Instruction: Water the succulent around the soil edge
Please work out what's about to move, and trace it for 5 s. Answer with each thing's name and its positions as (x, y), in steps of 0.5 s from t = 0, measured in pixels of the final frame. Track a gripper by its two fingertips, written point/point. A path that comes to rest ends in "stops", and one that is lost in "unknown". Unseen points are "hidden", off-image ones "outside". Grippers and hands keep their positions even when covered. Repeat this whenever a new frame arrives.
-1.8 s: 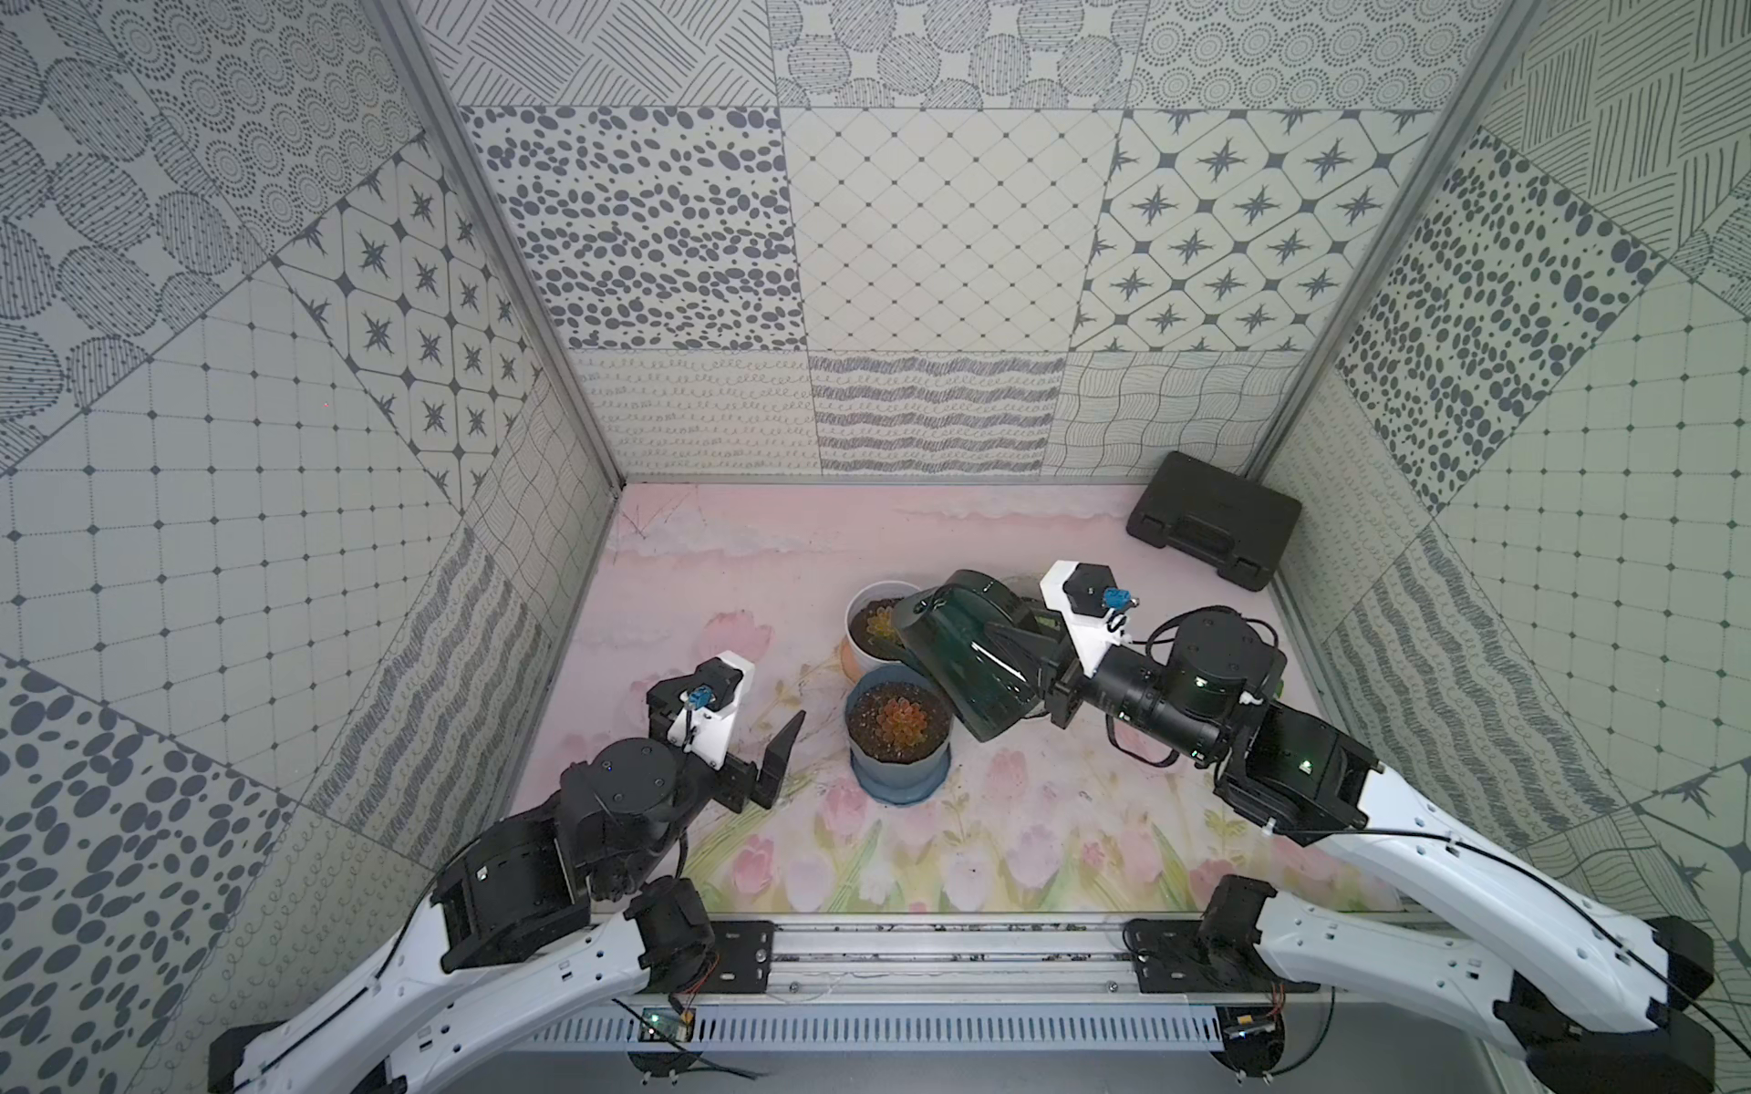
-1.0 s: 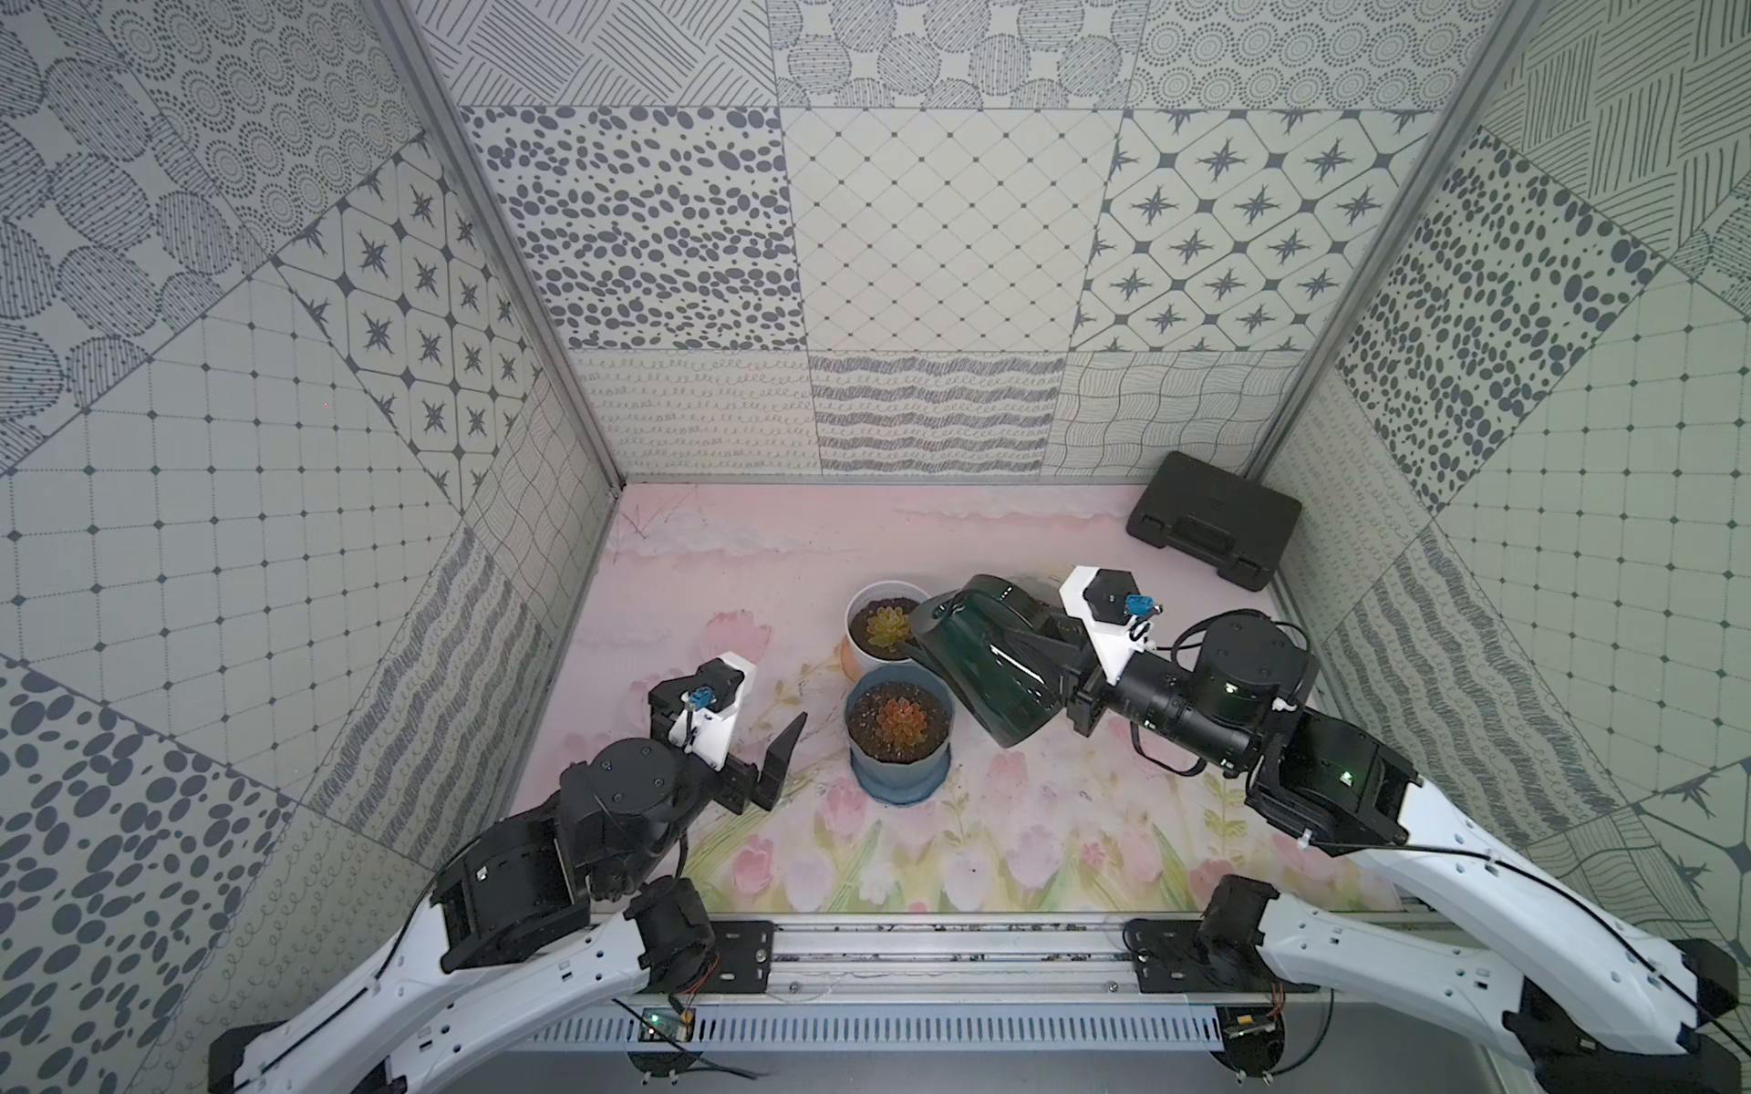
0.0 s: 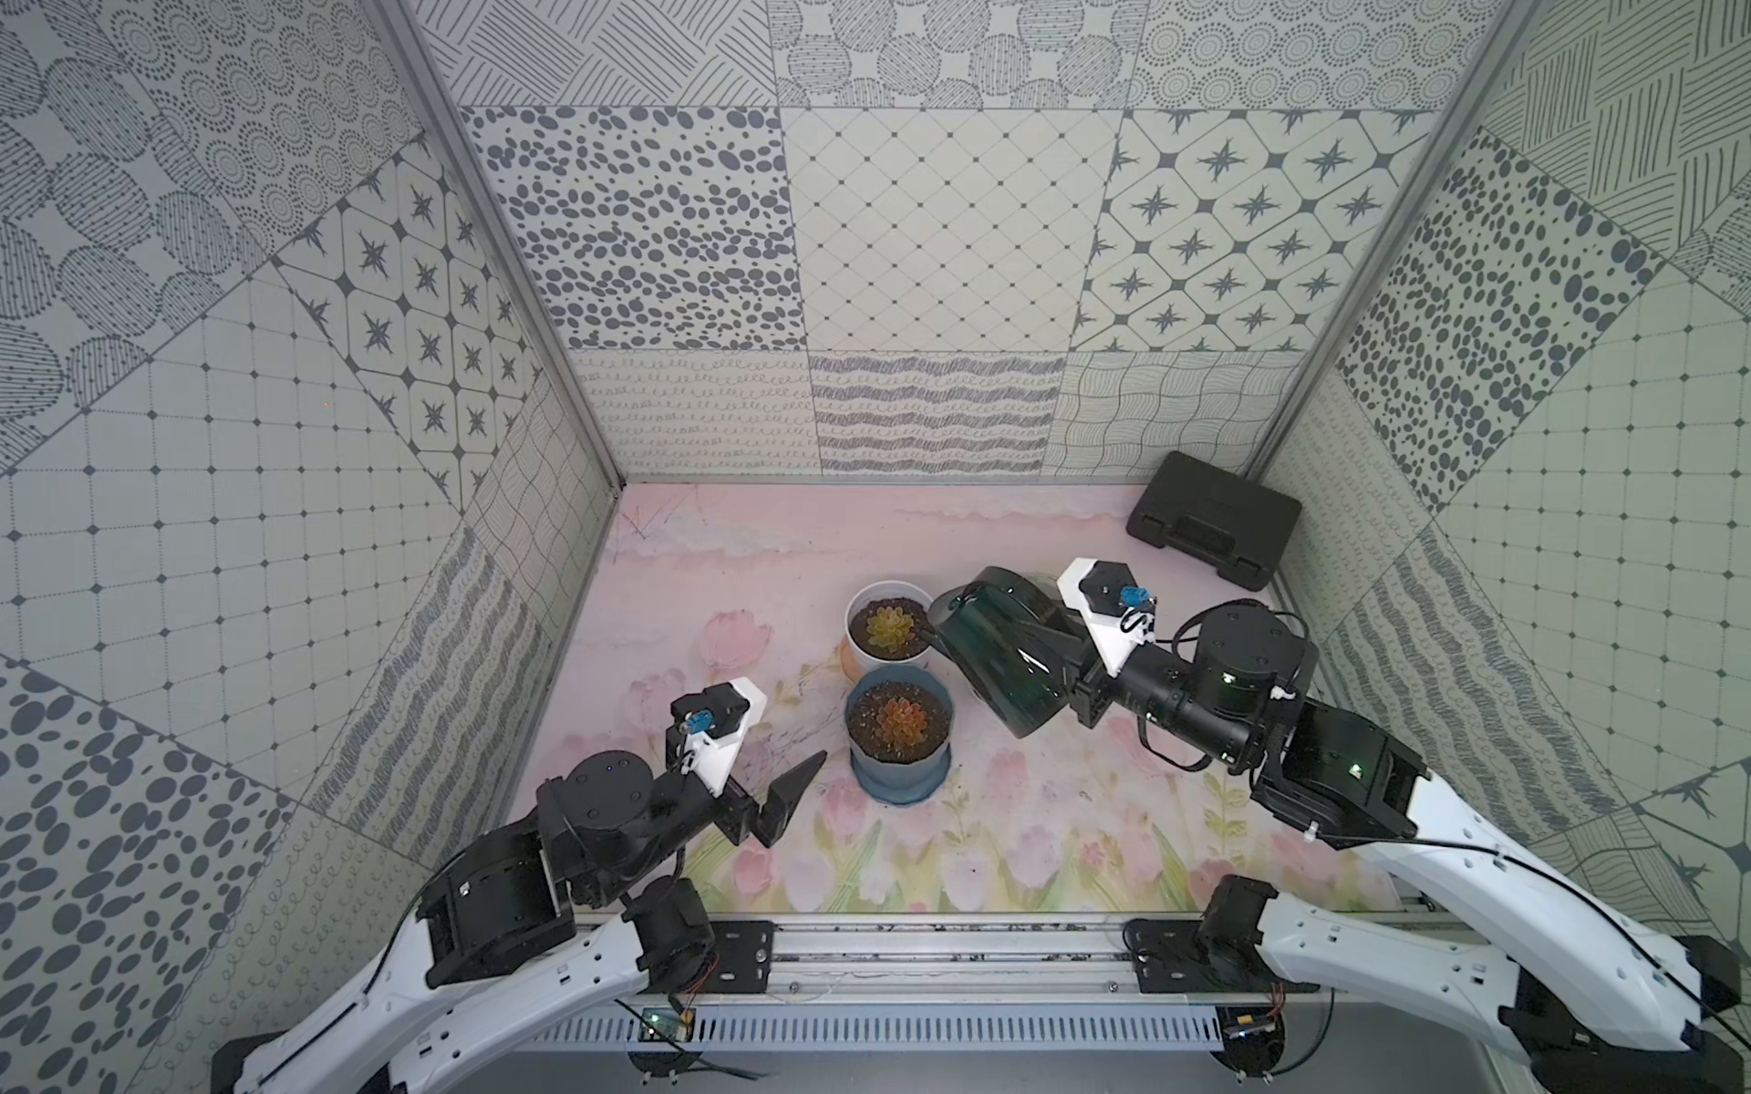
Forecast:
dark green watering can: (1004, 648) (1004, 640) (1000, 630) (987, 615) (972, 604) (954, 602) (938, 600) (929, 594) (923, 598) (922, 606) (931, 613)
robot's right gripper: (1017, 622)/(1033, 603) (1012, 614)/(1028, 596) (1002, 604)/(1019, 586) (985, 588)/(1002, 571) (967, 577)/(984, 560) (947, 574)/(963, 556) (931, 574)/(947, 557) (927, 562)/(944, 545) (921, 571)/(937, 553) (922, 580)/(937, 563) (936, 584)/(951, 565)

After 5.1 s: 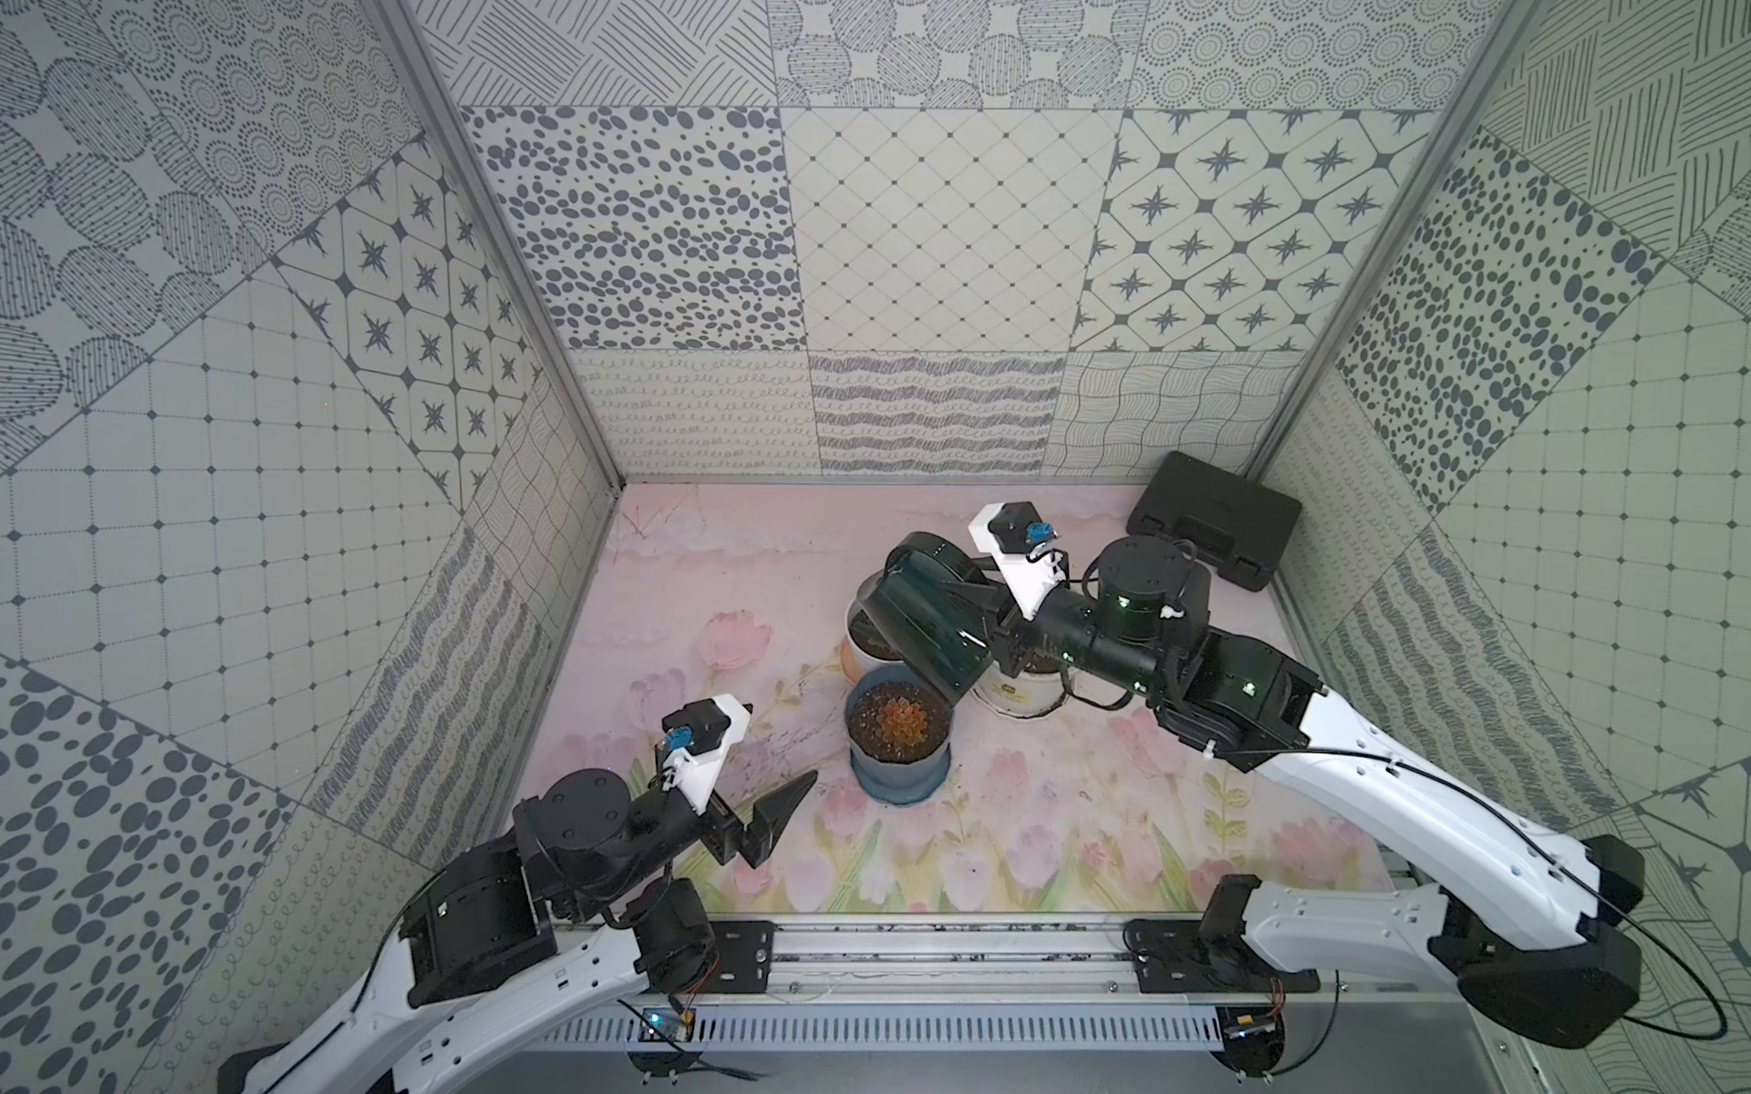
dark green watering can: (933, 615) (938, 626) (960, 635) (977, 640) (990, 635) (1003, 627) (999, 621) (981, 606) (980, 616) (1023, 650) (1062, 665)
robot's right gripper: (937, 587)/(952, 568) (939, 597)/(954, 578) (962, 605)/(977, 585) (975, 609)/(990, 590) (988, 606)/(1004, 586) (1000, 597)/(1016, 577) (989, 593)/(1005, 574) (977, 576)/(994, 557) (963, 583)/(980, 564) (1051, 638)/(1069, 621) (1098, 676)/(1115, 660)

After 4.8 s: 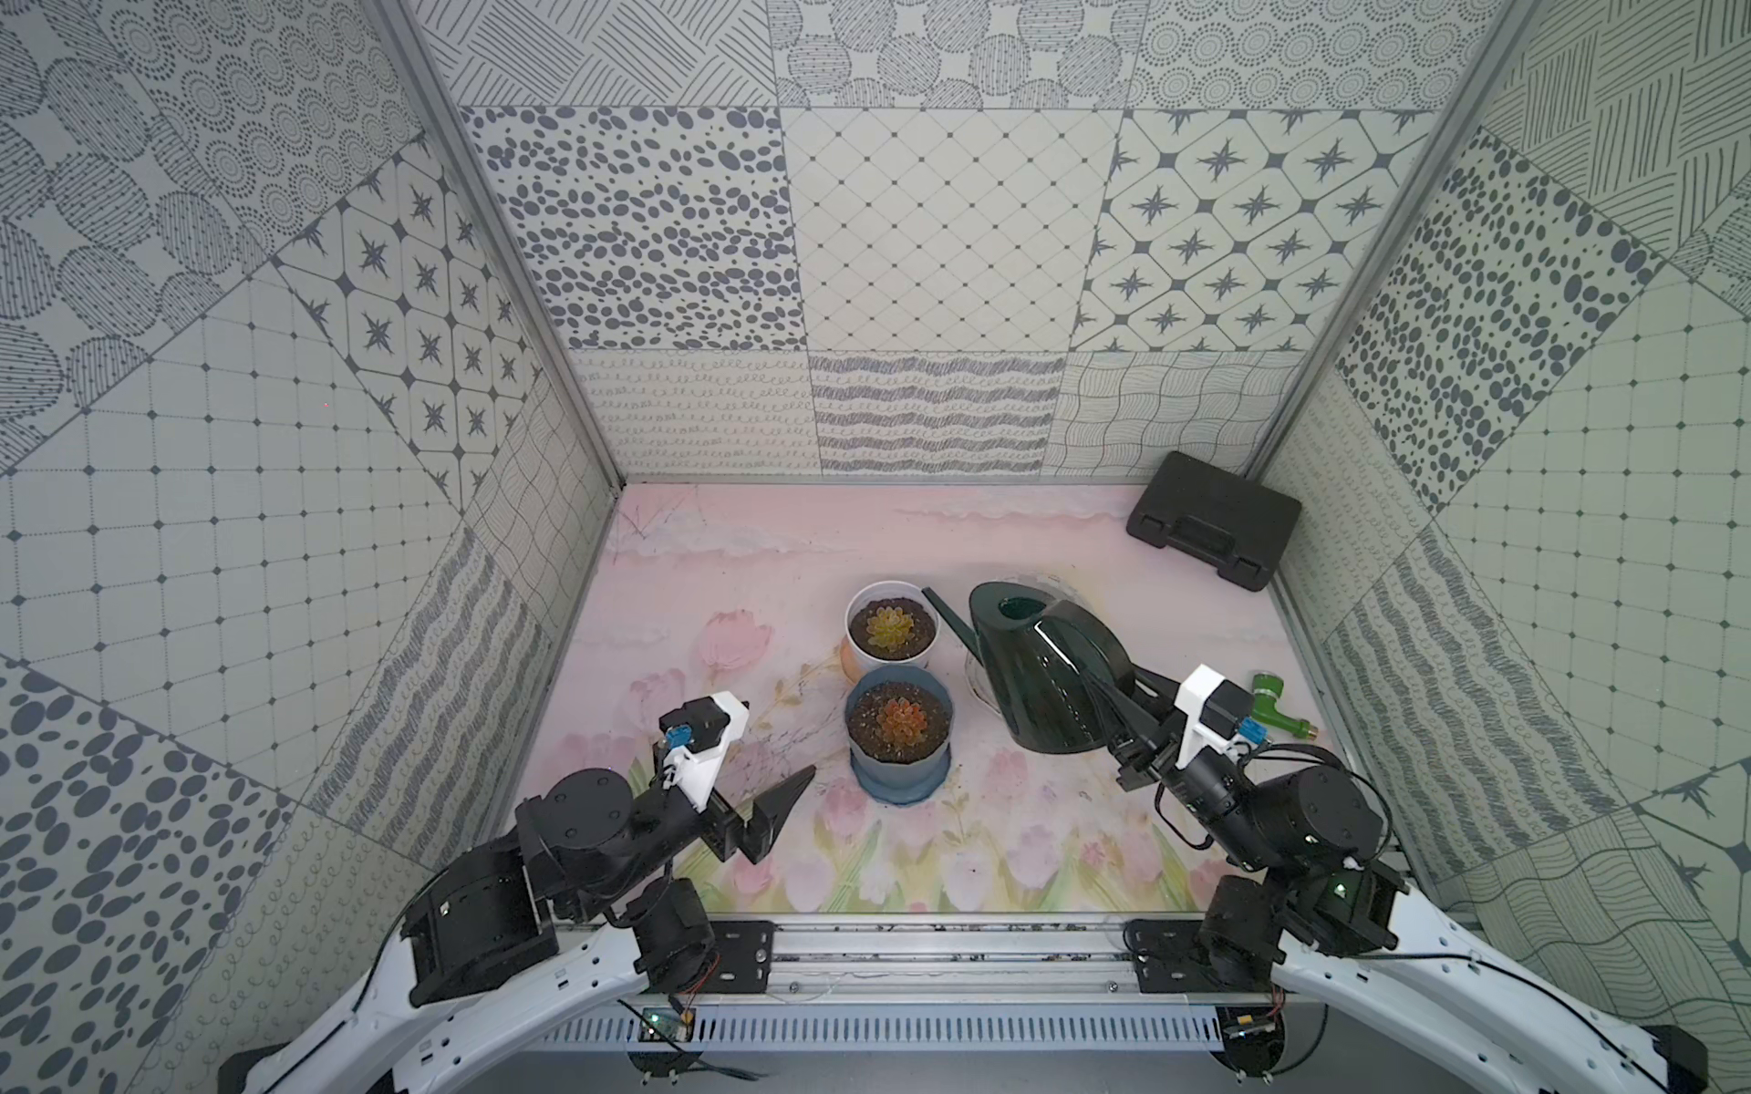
dark green watering can: (1048, 665) (1084, 665) (1063, 731) (1031, 733) (1006, 723) (1001, 725) (1012, 728) (1018, 728) (1031, 723) stops
robot's right gripper: (1081, 671)/(1098, 655) (1132, 671)/(1148, 654) (1123, 715)/(1134, 696) (1069, 704)/(1080, 687) (1039, 690)/(1051, 673) (1033, 685)/(1044, 667) (1033, 687)/(1044, 668) (1029, 687)/(1040, 667) (1040, 683)/(1051, 662) stops

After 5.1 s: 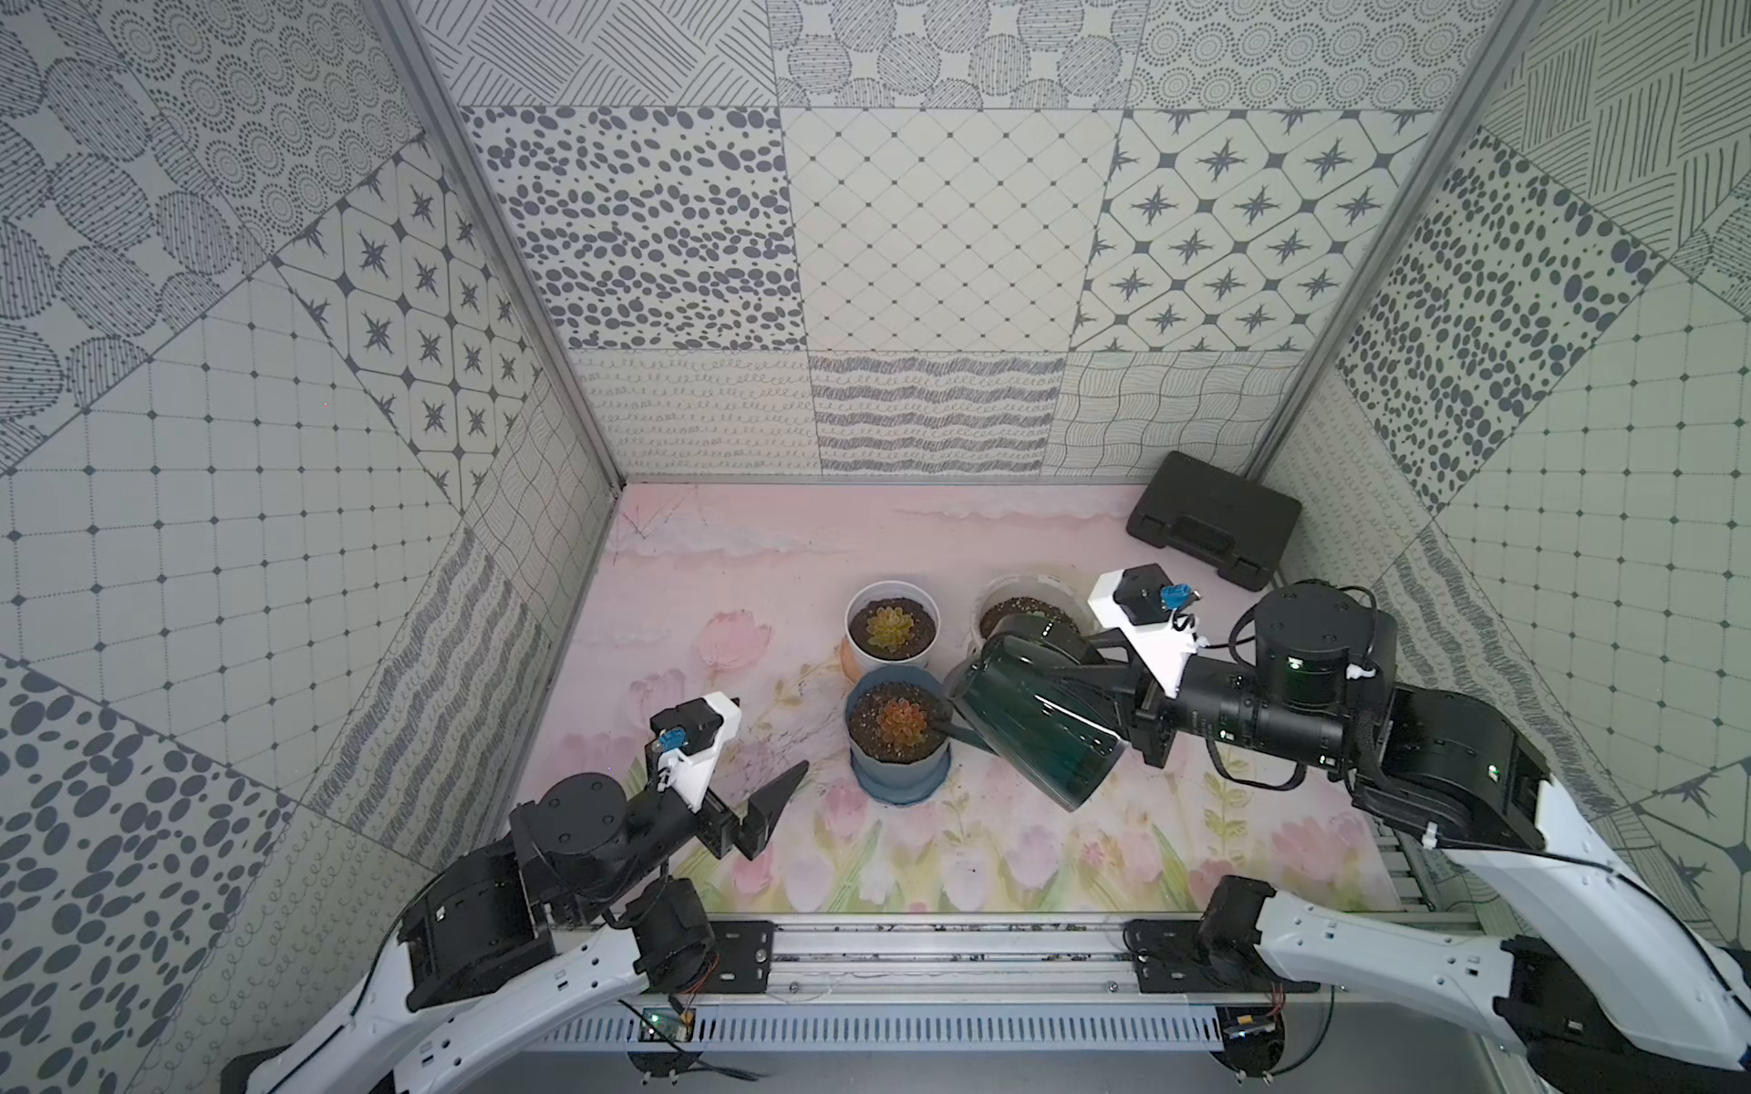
dark green watering can: (1040, 711) (1045, 701) (1035, 693) (1026, 674) (1006, 665) (981, 662) (967, 670) (963, 683) (971, 702) (994, 713) (1014, 709)
robot's right gripper: (1048, 673)/(1059, 650) (1052, 667)/(1064, 644) (1040, 657)/(1053, 635) (1035, 641)/(1048, 619) (1010, 633)/(1024, 611) (987, 630)/(1000, 608) (974, 635)/(986, 614) (971, 644)/(981, 623) (978, 660)/(988, 639) (995, 671)/(1005, 649) (1014, 662)/(1024, 640)

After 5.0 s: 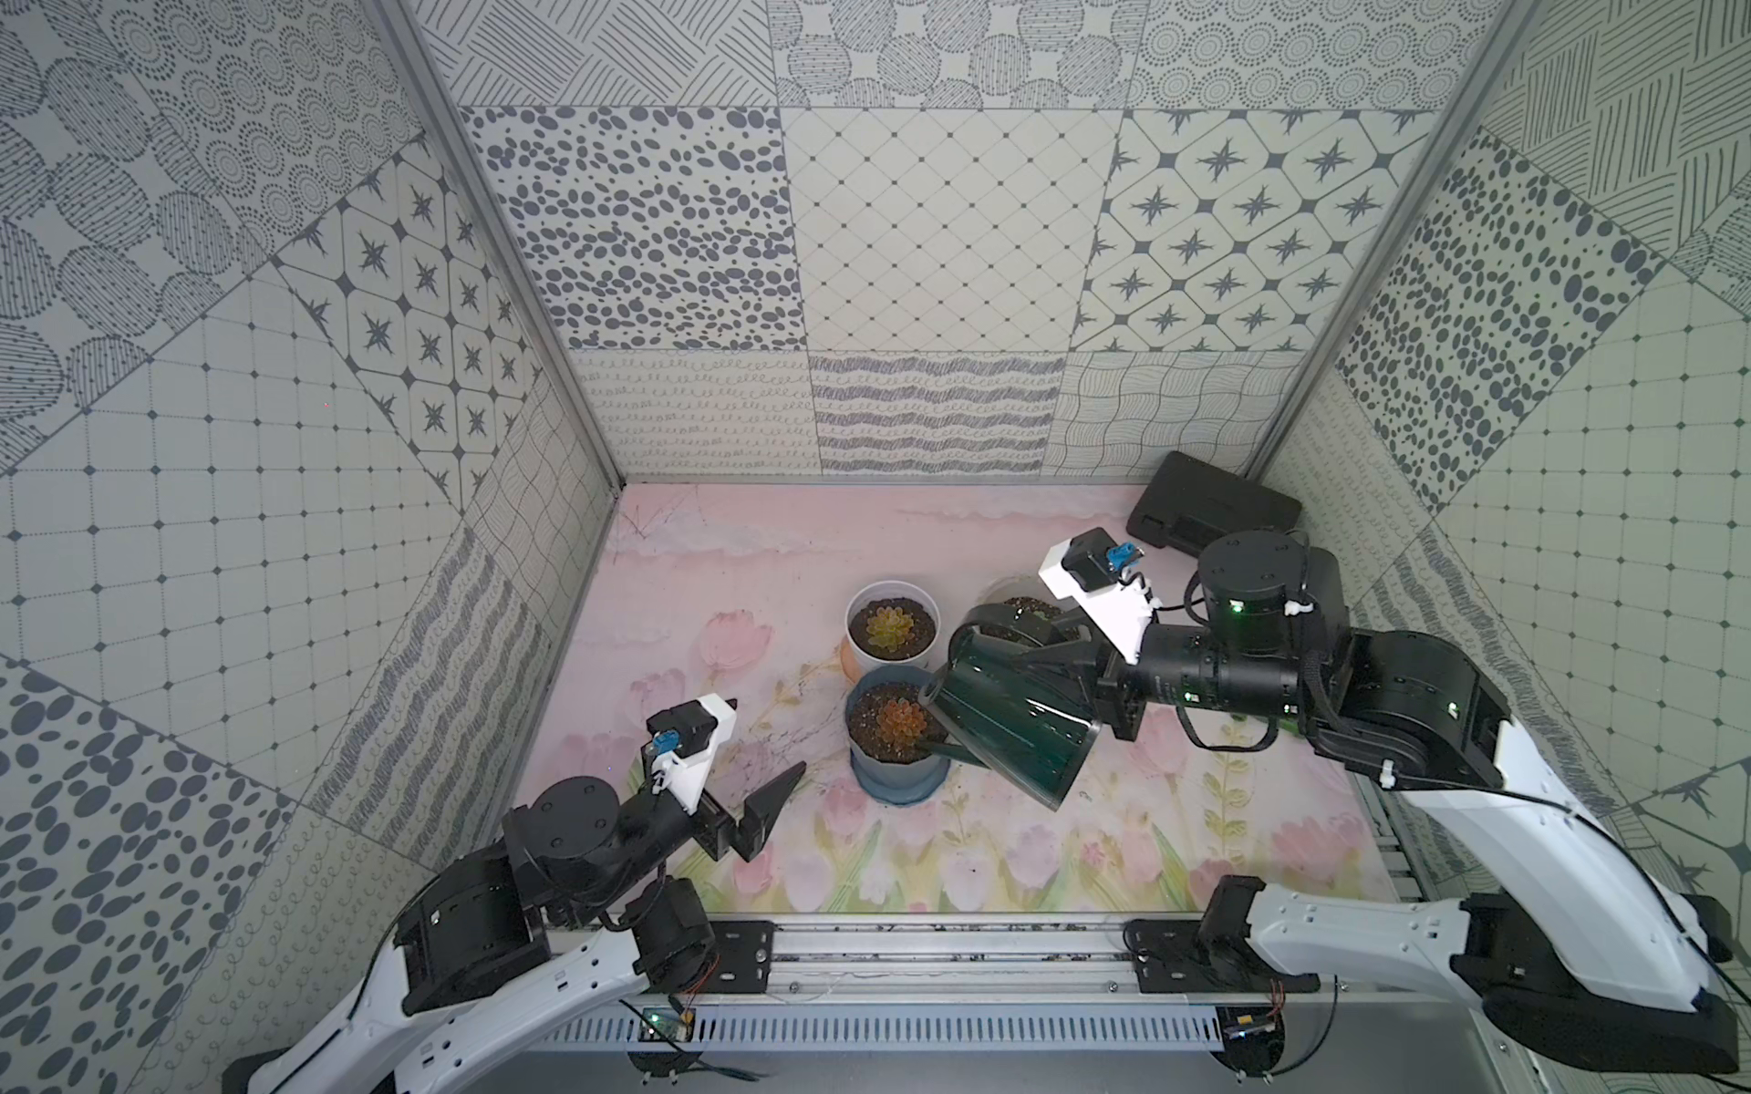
dark green watering can: (1015, 708) (1027, 695) (1031, 699) (1036, 730) (1026, 730) (1012, 723) (998, 732) (983, 765) (980, 779) (974, 790) (957, 811)
robot's left gripper: (738, 702)/(803, 762) (736, 702)/(801, 762) (735, 702)/(800, 762) (740, 701)/(805, 761) (765, 672)/(832, 726) (898, 579)/(954, 664) (994, 649)/(996, 741) (1010, 682)/(998, 767) (1019, 722)/(1015, 753) (1030, 732)/(1027, 760) (981, 743)/(981, 770)
robot's right gripper: (1014, 663)/(1024, 641) (1025, 652)/(1038, 629) (1055, 681)/(1068, 660) (1082, 722)/(1094, 704) (1106, 743)/(1115, 721) (1054, 733)/(1061, 709) (1073, 746)/(1077, 718) (1059, 764)/(1060, 735) (1046, 770)/(1046, 742) (1045, 776)/(1046, 748) (1009, 776)/(1009, 751)

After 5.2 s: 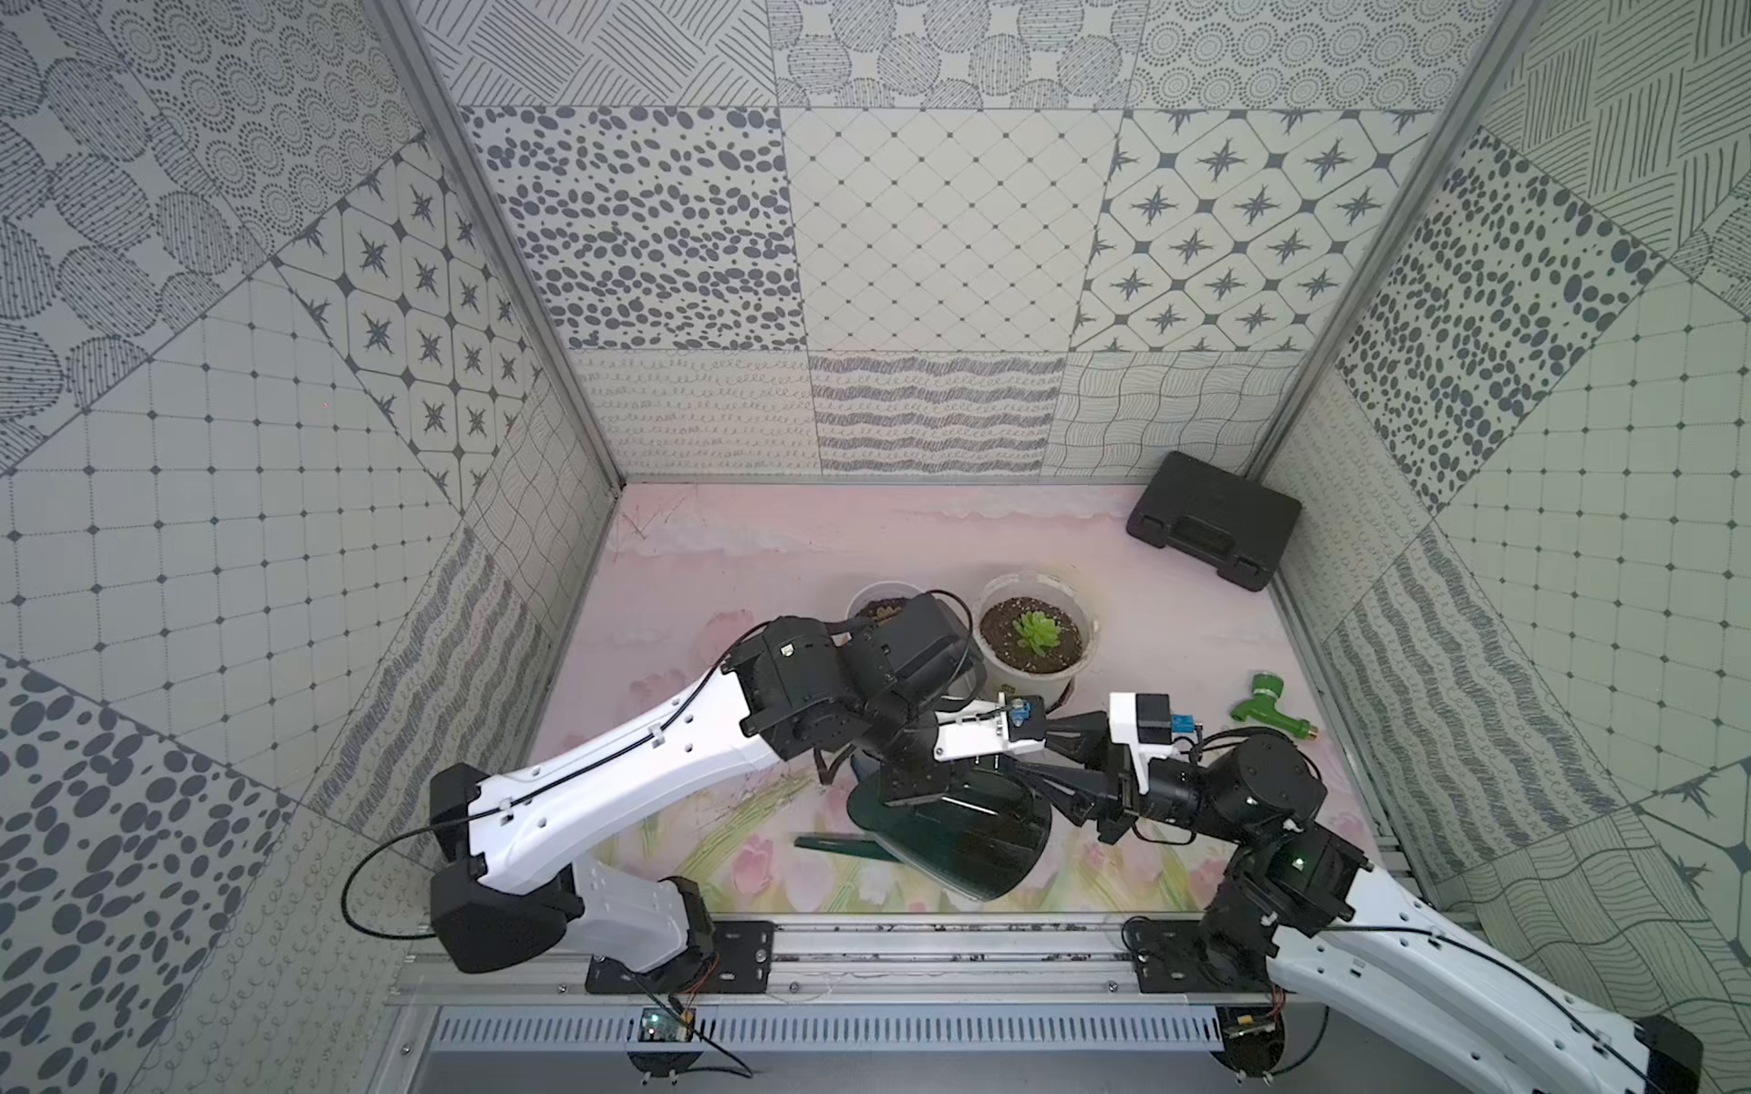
dark green watering can: (949, 820) (925, 834) (887, 835) (784, 808) (678, 744) (622, 703) (610, 685) (612, 677) (621, 674) stops
robot's left gripper: (967, 755)/(969, 780) (960, 774)/(961, 798) (934, 756)/(933, 779) (834, 713)/(830, 731) (721, 639)/(718, 651) (660, 600)/(660, 608) (687, 587)/(685, 607) (714, 565)/(706, 610) (669, 538)/(710, 566) (619, 732)/(655, 685) (659, 798)/(668, 732)
robot's right gripper: (1014, 765)/(1019, 728) (1022, 772)/(1034, 732) (1034, 751)/(1050, 720) (1079, 730)/(1100, 703) (1086, 738)/(1106, 709) (1081, 746)/(1099, 716) (1061, 747)/(1080, 717) (1059, 752)/(1077, 720) (1056, 757)/(1075, 725) (1046, 765)/(1063, 730) (1036, 770)/(1053, 735)

